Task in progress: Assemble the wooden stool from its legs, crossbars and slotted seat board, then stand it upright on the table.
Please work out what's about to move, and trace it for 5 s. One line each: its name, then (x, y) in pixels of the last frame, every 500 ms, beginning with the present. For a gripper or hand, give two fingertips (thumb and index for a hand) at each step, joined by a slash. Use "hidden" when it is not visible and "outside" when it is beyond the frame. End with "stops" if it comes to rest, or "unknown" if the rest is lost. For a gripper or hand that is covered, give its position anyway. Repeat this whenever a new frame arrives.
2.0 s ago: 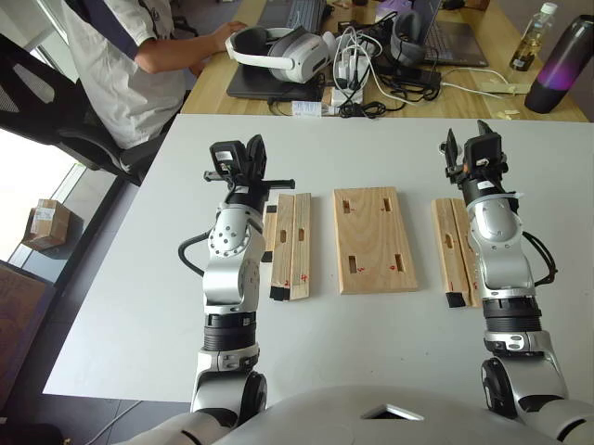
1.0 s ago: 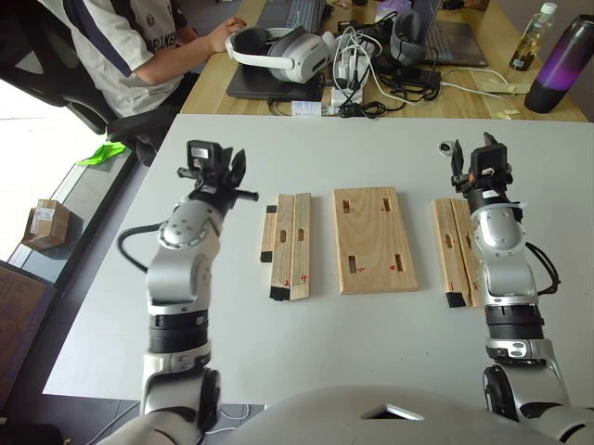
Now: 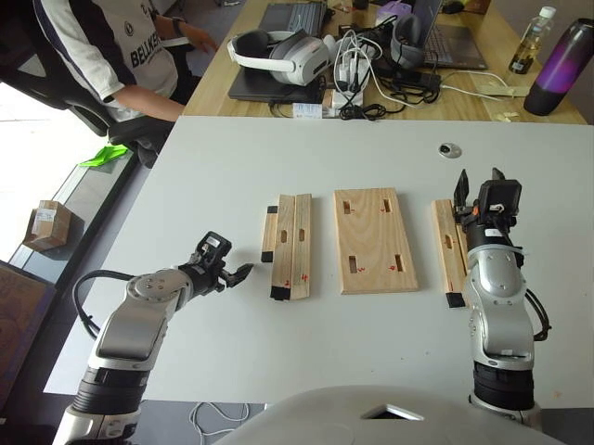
short wooden crossbar with black ends: (269, 234) (269, 232) (266, 222) (263, 211) (259, 206) (249, 193) (279, 114) (363, 69) (379, 98) (388, 105) (432, 153)
left gripper: (226, 254)/(253, 264) (241, 248)/(267, 259) (244, 240)/(269, 249) (238, 229)/(263, 238) (240, 219)/(262, 227) (236, 209)/(250, 213) (256, 142)/(272, 148) (318, 99)/(339, 118) (339, 118)/(356, 139) (328, 118)/(348, 136) (276, 124)/(311, 129)
right gripper: (464, 169)/(495, 168) (475, 162)/(503, 166) (491, 144)/(519, 154) (489, 136)/(517, 144) (475, 127)/(503, 134) (446, 112)/(474, 116) (389, 91)/(413, 91) (377, 40)/(400, 34) (386, 25)/(409, 19) (402, 40)/(414, 39) (440, 103)/(452, 102)
hand on the left: (206, 48)/(217, 48) (188, 65)/(194, 74) outside outside (193, 81)/(187, 99) (194, 79)/(187, 95) (194, 78)/(187, 94) (194, 78)/(187, 94) (194, 78)/(187, 94) (194, 78)/(187, 94) outside

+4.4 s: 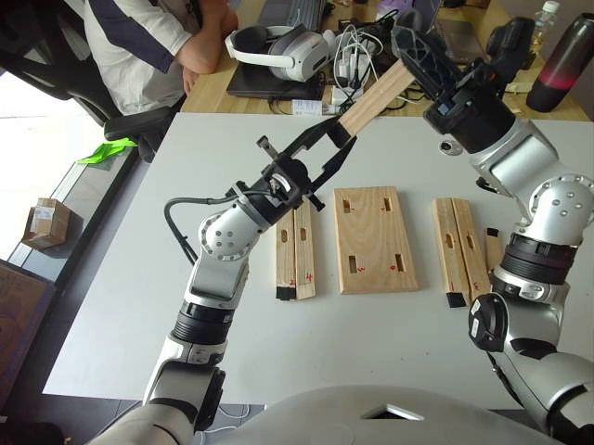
short wooden crossbar with black ends: (379, 95) (423, 143) (468, 191) (488, 217) (486, 224) (484, 225) (486, 224) (495, 236) (499, 243) (497, 243) (490, 224)
wooden leg marked 3: (471, 252) (471, 252) (471, 252) (471, 252) (469, 253) (468, 253) (469, 253) (471, 251) (472, 250) (470, 250) (461, 236)
left gripper: (338, 117)/(355, 137) (286, 123)/(319, 130) (235, 129)/(282, 123) (216, 134)/(267, 123) (216, 136)/(266, 124) (218, 137)/(267, 124) (220, 139)/(269, 126) (219, 139)/(267, 125) (220, 139)/(267, 124) (222, 140)/(269, 122) (232, 135)/(279, 117)
right gripper: (394, 28)/(407, 26) (433, 91)/(444, 89) (471, 154)/(482, 152) (488, 189)/(498, 188) (485, 196)/(495, 196) (497, 162)/(514, 161) (521, 103)/(551, 103) (497, 134)/(525, 133) (470, 193)/(485, 204) (458, 224)/(465, 238) (445, 217)/(454, 224)
hand on the right: outside outside (265, 19)/(285, 23) (257, 9)/(275, 11) (252, 1)/(266, 3) stops

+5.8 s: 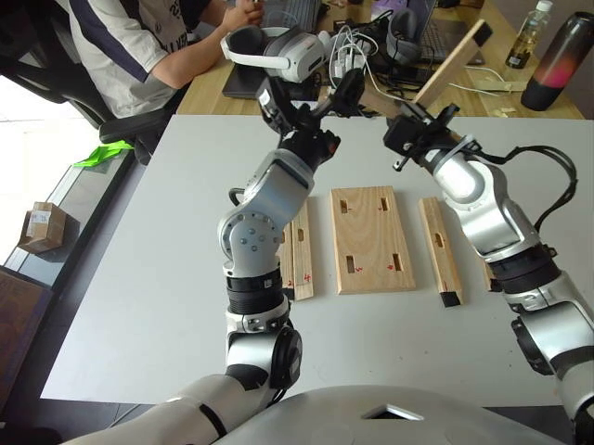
short wooden crossbar with black ends: (449, 70) (405, 69) (403, 71) (392, 83) (354, 74) (330, 61) (341, 125) (350, 177) (347, 178) (347, 184) (357, 205)
slotted wooden seat board: (374, 240) (374, 240) (374, 240) (374, 240) (374, 240) (374, 236) (372, 226) (371, 217) (370, 215) (369, 214) (370, 218)
wooden leg marked 3: (410, 118) (370, 123) (364, 123) (348, 126) (304, 106) (279, 85) (293, 125) (304, 158) (303, 158) (305, 162) (316, 174)
left gripper: (302, 83)/(358, 68) (305, 91)/(343, 72) (303, 95)/(329, 77) (291, 97)/(311, 82) (244, 64)/(262, 50) (213, 29)/(232, 17) (248, 68)/(270, 58) (276, 101)/(300, 92) (275, 107)/(300, 97) (281, 114)/(305, 106) (303, 121)/(325, 121)
right gripper: (390, 121)/(403, 103) (349, 131)/(355, 108) (344, 132)/(351, 108) (337, 141)/(346, 117) (354, 205)/(359, 185) (402, 286)/(399, 275) (420, 310)/(419, 303) (435, 327)/(435, 324) (435, 323)/(436, 319) (436, 318)/(437, 314) (434, 311)/(435, 307)

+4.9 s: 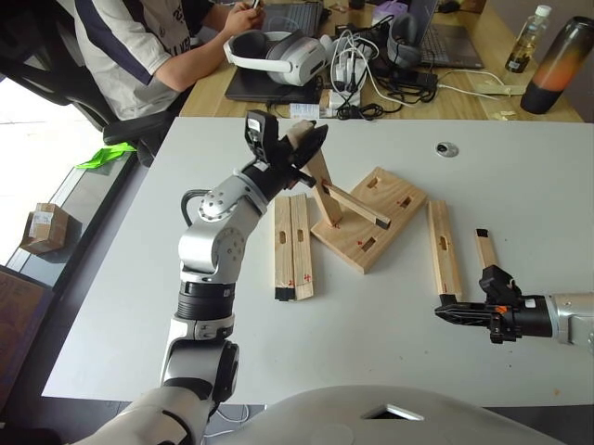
wooden leg marked 2: (285, 247) (285, 247) (285, 247) (285, 244) (284, 241) (281, 237) (265, 233) (256, 230) stops
wooden leg marked 4: (303, 246) (303, 246) (303, 246) (304, 246) (305, 246) (304, 244) (293, 237) (289, 235) (289, 233) (273, 174) (294, 93)
left gripper: (307, 125)/(328, 125) (289, 102)/(315, 102) (232, 232)/(258, 235) (258, 238)/(287, 247) (284, 244)/(316, 258) (300, 246)/(335, 263) (279, 233)/(314, 242) (272, 240)/(304, 249) (273, 244)/(295, 255) (259, 199)/(279, 202) (272, 116)/(295, 130)
right gripper: (434, 312)/(435, 309) (434, 304)/(436, 299) (442, 320)/(444, 316) (434, 312)/(435, 308) (425, 304)/(427, 300) (418, 297)/(420, 294) (418, 297)/(420, 293) (417, 292)/(418, 289) (412, 280)/(414, 277) (477, 179)/(487, 177) outside

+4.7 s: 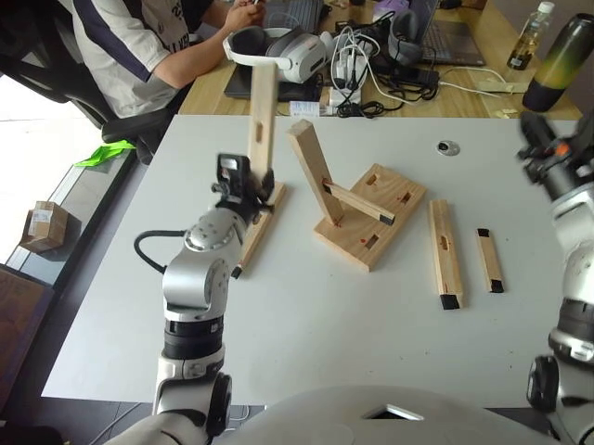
short wooden crossbar with black ends: (358, 203) (358, 203) (358, 203) (358, 203) (358, 203) (358, 203) (377, 208) (397, 211) (405, 202) (412, 194) (419, 187)
wooden leg marked 4: (262, 134) (315, 65) (359, 11) (374, 35) (427, 110) (468, 172) (470, 188) (476, 200) (486, 191) (497, 182) (506, 178)
slotted wooden seat board: (370, 217) (370, 217) (370, 217) (370, 217) (370, 217) (370, 217) (378, 218) (386, 219) (393, 213) (399, 207) (405, 202)
wooden leg marked 1: (445, 254) (445, 254) (445, 254) (445, 254) (445, 254) (445, 254) (445, 254) (447, 254) (454, 254) (460, 255) (466, 255)
wooden leg marked 3: (316, 172) (316, 172) (316, 172) (316, 172) (316, 172) (316, 172) (331, 181) (348, 189) (357, 181) (366, 173) (373, 167)
left gripper: (250, 171)/(272, 170) (286, 80)/(311, 104) (315, 11)/(342, 55) (309, 35)/(335, 79) (285, 97)/(308, 129) (280, 164)/(297, 188) (317, 195)/(332, 222) (340, 206)/(356, 234) (339, 199)/(359, 220) (339, 193)/(362, 206) (338, 188)/(365, 195)
right gripper: (523, 115)/(537, 114) outside outside (434, 14)/(454, 14) (461, 85)/(474, 87) (483, 142)/(489, 146) (484, 159)/(491, 163) (489, 173)/(495, 177) (500, 164)/(507, 167) (512, 154)/(519, 158) (523, 150)/(529, 153)

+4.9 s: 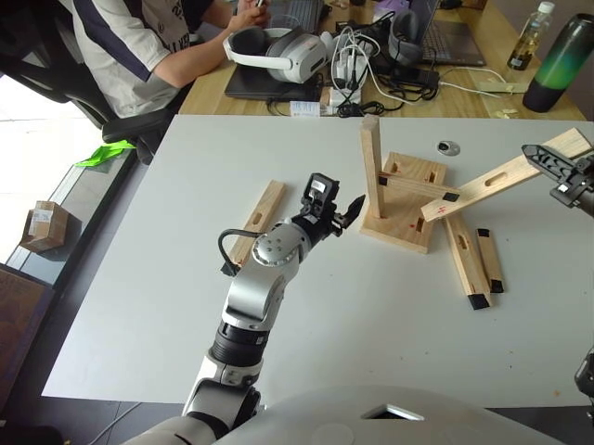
short wooden crossbar with black ends: (419, 187) (419, 187) (419, 187) (430, 186) (450, 183) (470, 181) (480, 181) (483, 181) (483, 174) (471, 167) (470, 168)
wooden leg marked 4: (506, 175) (507, 189) (508, 203) (507, 201) (505, 188) (503, 176) (502, 173) (502, 174) (504, 168) (497, 160) (492, 162)
slotted wooden seat board: (405, 202) (405, 202) (405, 202) (408, 202) (414, 203) (419, 204) (417, 207) (412, 211) (414, 205) (412, 195) (407, 199)
wooden leg marked 1: (466, 255) (466, 255) (466, 255) (470, 255) (478, 254) (485, 253) stops
wooden leg marked 3: (373, 167) (373, 167) (373, 167) (385, 172) (405, 181) (425, 190) (435, 198) (440, 203) (442, 198) (426, 187) (424, 192)
short wooden crossbar with black ends: (490, 261) (490, 261) (490, 261) (493, 261) (497, 262) (502, 263) stops
left gripper: (338, 188)/(365, 195) (337, 187)/(364, 195) (337, 186)/(363, 196) (338, 185)/(364, 196) (339, 183)/(365, 194) (341, 182)/(367, 193) (343, 181)/(368, 192) (346, 179)/(371, 190) stops
right gripper: (522, 146)/(528, 150) (526, 163)/(533, 166) (531, 180)/(537, 183) (526, 179)/(533, 181) (515, 167)/(523, 166) (504, 154)/(513, 152) (498, 151)/(507, 148) (497, 152)/(507, 149) (500, 145)/(510, 142) (496, 134)/(505, 133) (491, 135)/(500, 134)

